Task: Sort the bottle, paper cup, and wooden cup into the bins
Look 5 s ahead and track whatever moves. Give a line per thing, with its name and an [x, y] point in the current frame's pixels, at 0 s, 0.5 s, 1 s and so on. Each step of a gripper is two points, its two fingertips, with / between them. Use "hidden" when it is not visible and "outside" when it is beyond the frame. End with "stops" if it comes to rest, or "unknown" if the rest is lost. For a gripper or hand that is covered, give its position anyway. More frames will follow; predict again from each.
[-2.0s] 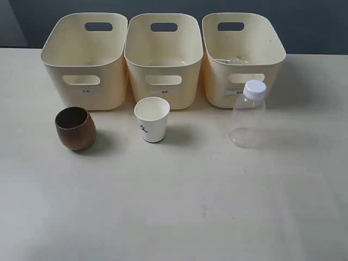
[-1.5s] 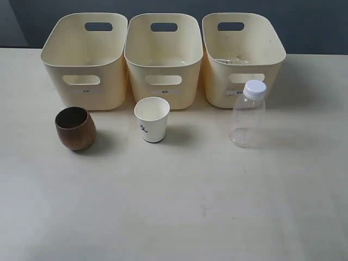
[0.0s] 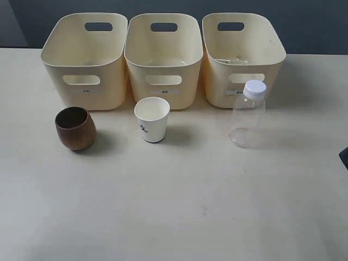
black robot gripper: [340, 156]/[346, 149] [338, 157]/[346, 150] [336, 158]/[345, 150] [319, 163]/[328, 152] [333, 143]/[344, 131] [319, 132]/[328, 121] [310, 133]/[317, 122] [305, 132]/[312, 121] [280, 119]/[285, 108] [254, 107]/[257, 97] [228, 96]/[229, 87]

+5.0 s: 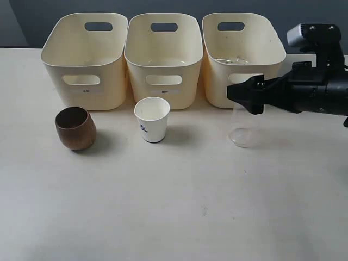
clear plastic bottle with white cap: [248, 114] [248, 114] [248, 114] [248, 114] [245, 114] [244, 113] [236, 113] [231, 82] [250, 37] [240, 40] [234, 61]
black robot gripper: [228, 96]/[229, 87] [228, 98]/[228, 89] [227, 100]/[228, 92] [226, 102]/[227, 94] [219, 102]/[220, 95] [224, 103]/[225, 95] [230, 101]/[231, 94] [235, 64]/[236, 56] [254, 18]/[255, 16] [243, 0]/[246, 0] [205, 17]/[207, 10]

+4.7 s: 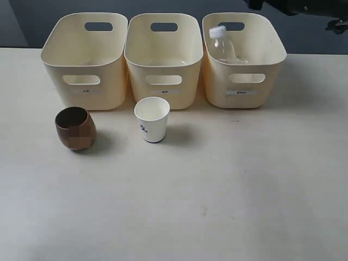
clear plastic bottle with white cap: [226, 55] [240, 65] hidden hidden hidden [240, 65] stops
black robot gripper: [231, 0]/[234, 0] [188, 29]/[189, 17] [164, 69]/[166, 53] [158, 94]/[162, 72] [157, 100]/[159, 79] [157, 103]/[156, 83] [157, 108]/[154, 89] [158, 112]/[153, 93] [160, 109]/[152, 88] stops

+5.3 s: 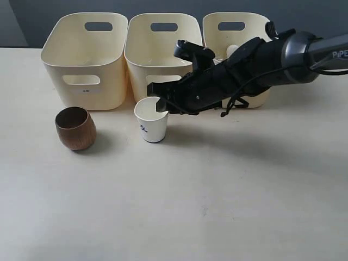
white paper cup: [152, 120] [144, 121] [133, 124] [135, 60] [145, 14] [157, 9] [169, 44] [162, 63] [159, 60] stops
black robot gripper: [158, 109]/[148, 89] [149, 115]/[138, 97] [142, 119]/[129, 100] [145, 56]/[130, 41] [154, 11]/[136, 5] [157, 15]/[143, 9] [157, 34]/[145, 25] [158, 52]/[140, 42] [110, 85]/[102, 68] [84, 115]/[77, 97] [78, 120]/[68, 103]

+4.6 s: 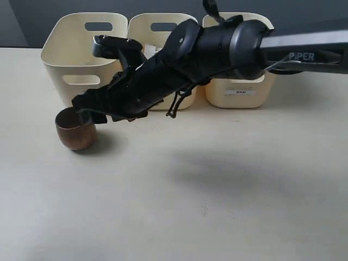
brown wooden cup: [76, 128] [76, 128] [76, 128] [76, 128] [76, 128] [75, 128] [69, 134] [47, 100] [47, 55] [67, 24] [102, 48]
black robot gripper: [82, 121]/[73, 102] [77, 120]/[67, 103] [72, 121]/[61, 106] [67, 125]/[56, 111] [67, 125]/[54, 111] [66, 126]/[54, 113] [67, 130]/[55, 119] [52, 94]/[38, 84] [54, 53]/[39, 41] [74, 26]/[60, 13] [79, 36]/[61, 22]

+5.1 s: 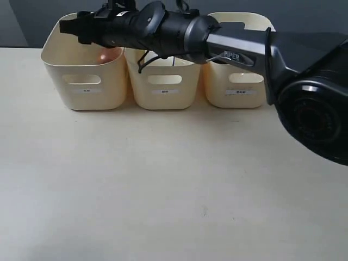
black robot gripper: [80, 40]/[61, 26] [64, 21]/[40, 9] outside outside [330, 14]/[329, 2] outside outside [343, 134]/[347, 125] outside outside outside

